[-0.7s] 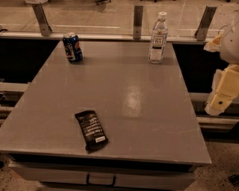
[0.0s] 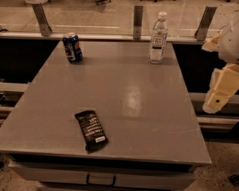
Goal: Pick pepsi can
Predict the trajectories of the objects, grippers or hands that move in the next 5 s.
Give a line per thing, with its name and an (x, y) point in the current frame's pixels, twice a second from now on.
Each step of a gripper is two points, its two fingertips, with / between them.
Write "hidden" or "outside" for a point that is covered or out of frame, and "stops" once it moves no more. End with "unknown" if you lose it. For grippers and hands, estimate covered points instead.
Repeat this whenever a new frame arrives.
robot gripper: (208, 110)/(203, 48) (176, 91)/(176, 37) (144, 72)/(149, 26) (139, 72)/(147, 26) (120, 69)/(131, 27) (97, 65)/(112, 29) (78, 61)/(97, 31) (73, 57)/(89, 33) (69, 53)/(81, 35) (65, 50)/(74, 37) (65, 47)/(71, 36)

